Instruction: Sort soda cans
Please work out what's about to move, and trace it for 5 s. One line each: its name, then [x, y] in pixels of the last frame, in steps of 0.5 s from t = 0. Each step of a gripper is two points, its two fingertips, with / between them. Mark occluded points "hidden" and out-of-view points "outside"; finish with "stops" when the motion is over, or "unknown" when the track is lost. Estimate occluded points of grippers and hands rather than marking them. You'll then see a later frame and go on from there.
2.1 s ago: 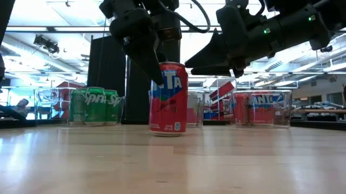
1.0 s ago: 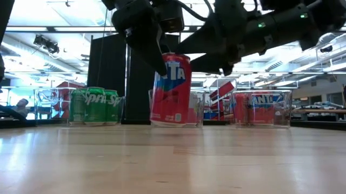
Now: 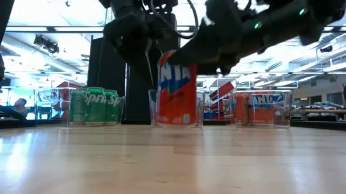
orange Fanta can: [176, 89] [204, 67] [228, 54] [235, 78] [237, 102] [237, 108] [238, 108] stops
robot's left gripper: [158, 89]/[150, 85] [138, 108]/[132, 110] [135, 97]/[135, 97] [132, 76]/[132, 76] [127, 74]/[126, 73] [127, 71]/[127, 71] [109, 74]/[109, 74] [52, 84]/[52, 84] [53, 104]/[53, 104] [93, 107]/[93, 107] [58, 75]/[58, 75]
robot's right gripper: [168, 64]/[176, 73] [201, 43]/[210, 51] [218, 36]/[233, 39] [223, 65]/[239, 65] [223, 91]/[240, 91] [222, 97]/[242, 96] [221, 93]/[240, 91] [223, 65]/[228, 64] [220, 62]/[220, 62] stops

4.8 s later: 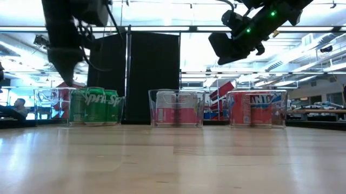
clear bin of Sprite cans: [79, 107] [81, 107] [83, 107] [87, 107] [100, 107] [114, 107] [114, 107] [114, 107] [115, 107] [117, 107] [120, 108]
robot's left gripper: [72, 87]/[72, 87] [69, 83]/[69, 83] [77, 95]/[77, 95] [103, 101]/[103, 101] [125, 106]/[125, 106] [140, 90]/[140, 90] [129, 52]/[129, 52] [76, 75]/[76, 75] [102, 103]/[102, 103] [123, 101]/[123, 101] [134, 105]/[134, 105]
robot's right gripper: [218, 64]/[218, 64] [219, 64]/[219, 64] [218, 64]/[218, 64] [218, 64]/[218, 64] [218, 64]/[218, 64] [218, 64]/[218, 64] [213, 62]/[213, 62] [179, 66]/[179, 66] [178, 75]/[178, 75] [181, 79]/[181, 79] [200, 70]/[200, 70]

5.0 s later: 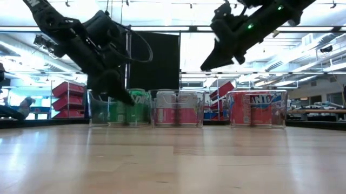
orange Fanta can: [240, 108] [240, 108] [239, 108] [239, 108] [236, 108] [223, 108] [212, 108] stops
clear bin of Fanta cans: [256, 109] [256, 109] [256, 109] [256, 109] [254, 109] [240, 109] [230, 109] stops
robot's left gripper: [134, 105]/[134, 105] [139, 106]/[139, 106] [143, 83]/[143, 83] [139, 81]/[139, 81] [139, 80]/[139, 80] [139, 79]/[139, 79] [136, 84]/[136, 84] [135, 62]/[135, 62] [125, 45]/[125, 45] [116, 38]/[116, 38] [100, 41]/[100, 41]
robot's right gripper: [200, 70]/[200, 70] [231, 71]/[231, 71] [274, 80]/[275, 80] [281, 98]/[281, 98] [267, 105]/[267, 105] [246, 104]/[246, 104] [242, 100]/[242, 100] [224, 73]/[224, 73] [223, 60]/[223, 60] [256, 52]/[256, 52] [270, 51]/[270, 51]

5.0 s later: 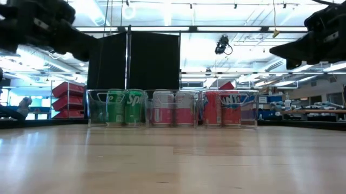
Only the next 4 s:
robot's left gripper: [100, 41]/[100, 41] [87, 48]/[87, 48] [91, 53]/[91, 53] [91, 54]/[91, 54] [91, 52]/[90, 52] [91, 46]/[91, 45] stops
robot's right gripper: [270, 51]/[270, 51] [271, 51]/[271, 51] [266, 59]/[266, 59] [264, 64]/[264, 64] [264, 61]/[264, 61] stops

